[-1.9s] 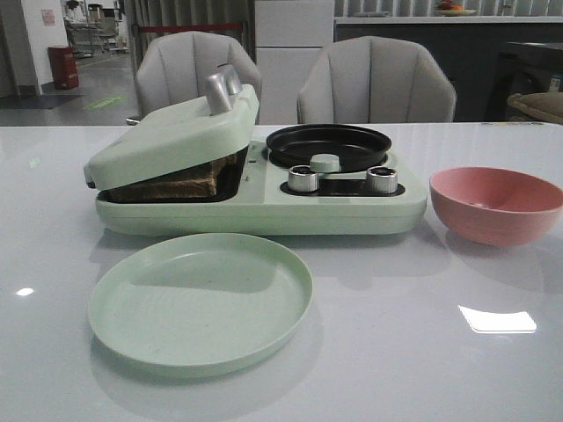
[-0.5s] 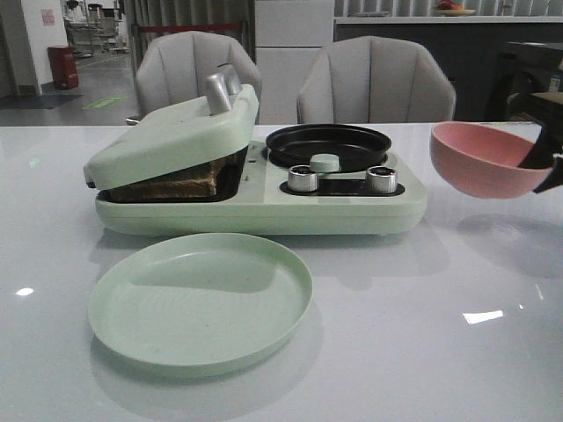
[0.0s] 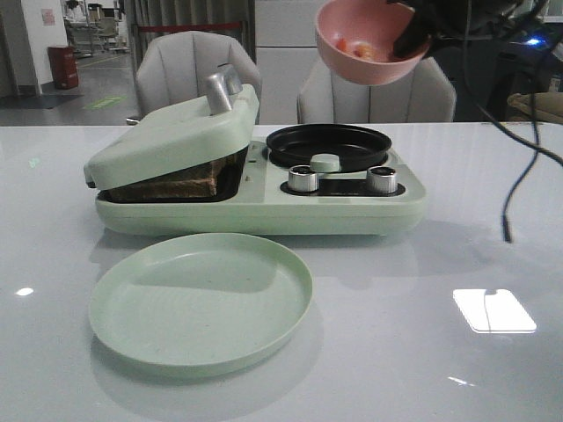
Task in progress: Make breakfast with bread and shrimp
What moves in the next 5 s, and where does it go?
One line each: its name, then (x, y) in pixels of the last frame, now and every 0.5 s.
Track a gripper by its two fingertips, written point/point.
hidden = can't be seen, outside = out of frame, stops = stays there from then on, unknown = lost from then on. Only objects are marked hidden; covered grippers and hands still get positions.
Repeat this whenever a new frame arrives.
pink bowl: (374, 39) (345, 53) (334, 54) (322, 55) (310, 60) (312, 55) (330, 39) (406, 27) (483, 71) (504, 134) (502, 193)
shrimp: (363, 53) (341, 85) (329, 87) (318, 88) (311, 122) (308, 142) stops
shrimp: (344, 47) (333, 90) (325, 94) (316, 98) (314, 132) (314, 151) stops
robot's right gripper: (388, 40)/(402, 44) (371, 44)/(385, 43) (369, 15)/(384, 13) (347, 21)/(361, 15) (324, 22)/(337, 10) (326, 23)/(339, 14) (350, 25)/(364, 23) (427, 12)/(443, 14) (529, 54)/(547, 57) (538, 146)/(557, 150) (537, 191)/(556, 195)

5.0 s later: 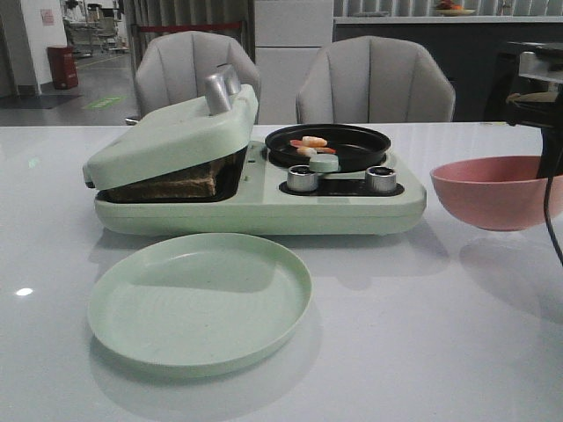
pink bowl: (501, 193) (515, 207) (520, 213) (524, 217) (527, 221) stops
robot's right gripper: (537, 190)/(556, 194) (544, 195)/outside (537, 180)/outside outside outside outside stops

